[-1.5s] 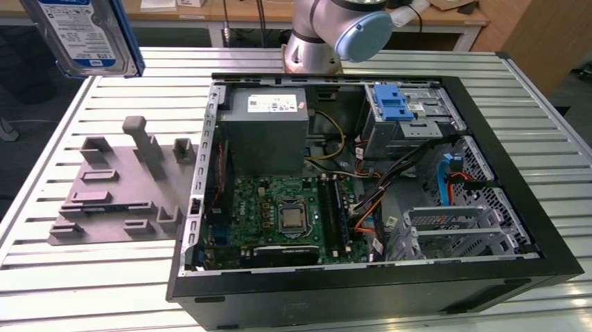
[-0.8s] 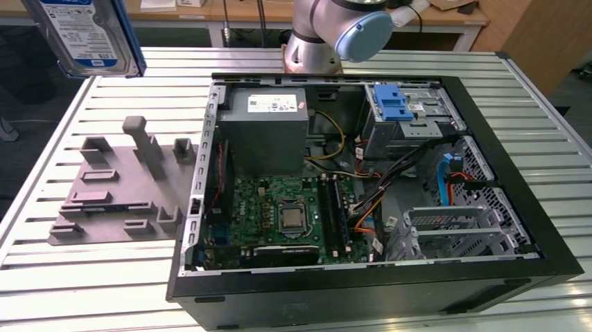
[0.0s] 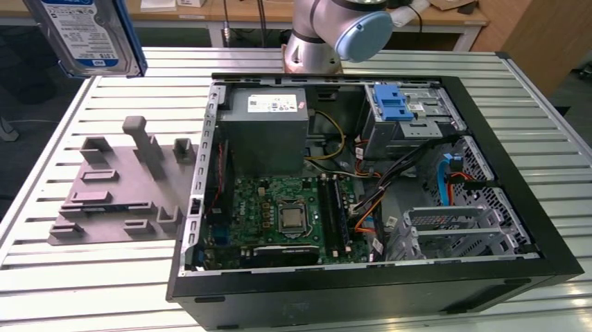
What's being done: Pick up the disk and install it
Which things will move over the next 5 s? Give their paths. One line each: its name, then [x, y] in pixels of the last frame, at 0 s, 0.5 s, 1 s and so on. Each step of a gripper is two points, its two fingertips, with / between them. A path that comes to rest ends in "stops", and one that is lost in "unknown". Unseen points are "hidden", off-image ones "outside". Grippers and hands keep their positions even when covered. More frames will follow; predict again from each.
hard disk in blue caddy: [84, 32] [86, 32] [87, 32] [89, 32] [92, 32] [94, 32] [97, 32] [100, 32] [103, 32] [106, 32] [108, 32]

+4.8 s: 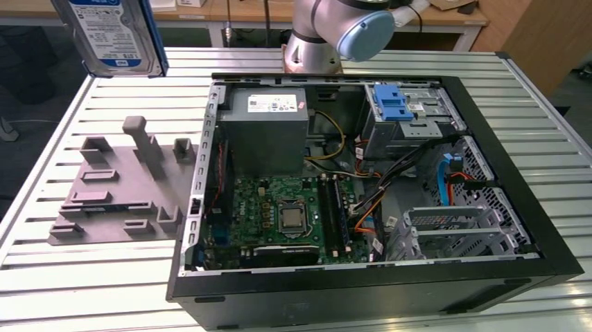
hard disk in blue caddy: [107, 32] [110, 32] [112, 32] [114, 32] [116, 32] [119, 32] [121, 32] [123, 32] stops

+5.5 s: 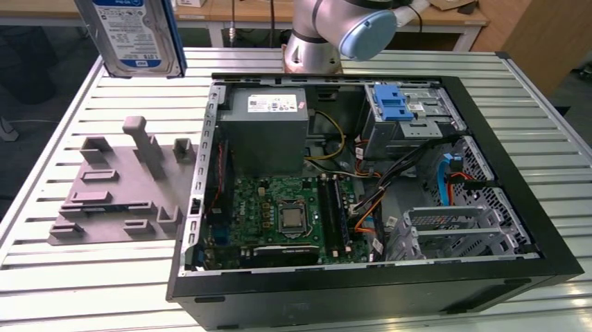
hard disk in blue caddy: [129, 32] [129, 33] [129, 33] [131, 33] [135, 33] [139, 33] [141, 34] stops
gripper: outside outside outside outside outside outside/[104, 0] outside/[107, 0] stops

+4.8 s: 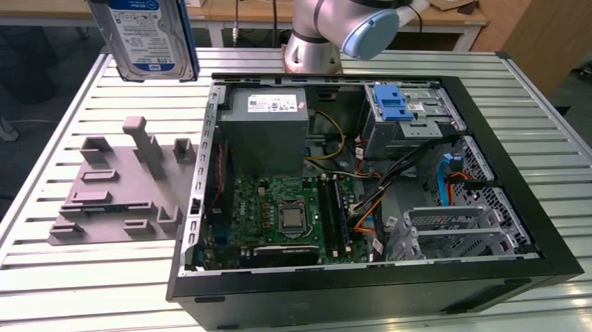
hard disk in blue caddy: [142, 36] [145, 36] [148, 36] [150, 36] [153, 36] [155, 36] [158, 36] [161, 36] [164, 36] stops
gripper: outside/[107, 3] outside/[110, 3] outside/[113, 3] outside/[116, 3] outside/[119, 3] outside/[122, 3] outside/[125, 3] outside/[128, 3] outside/[130, 3] stops

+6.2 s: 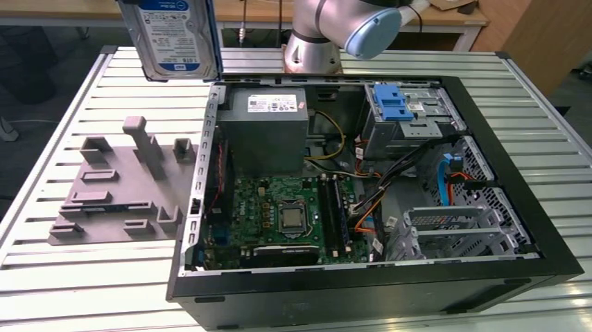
hard disk in blue caddy: [170, 36] [171, 36] [173, 36] [175, 36] [178, 36] [180, 36] [185, 36] [190, 36] [189, 39] stops
gripper: outside/[137, 4] outside/[139, 4] outside/[141, 4] outside/[144, 4] outside/[147, 4] outside/[150, 4] outside/[154, 4] outside/[159, 4] outside/[158, 7] stops

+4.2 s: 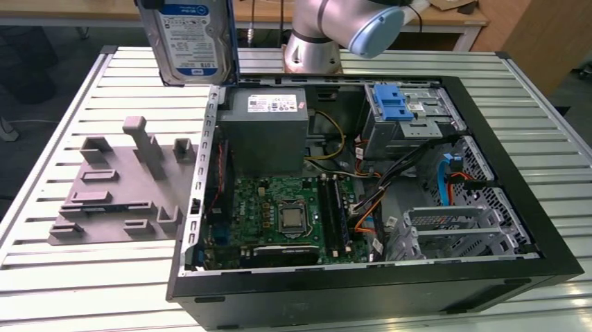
hard disk in blue caddy: [189, 40] [189, 41] [190, 41] [192, 41] [194, 41] [196, 41] [198, 41] [200, 41] [202, 41] stops
gripper: outside/[157, 9] outside/[157, 10] outside/[157, 10] outside/[159, 10] outside/[162, 10] [170, 0]/[166, 10] [174, 0]/[169, 10] [177, 0]/[172, 10] stops

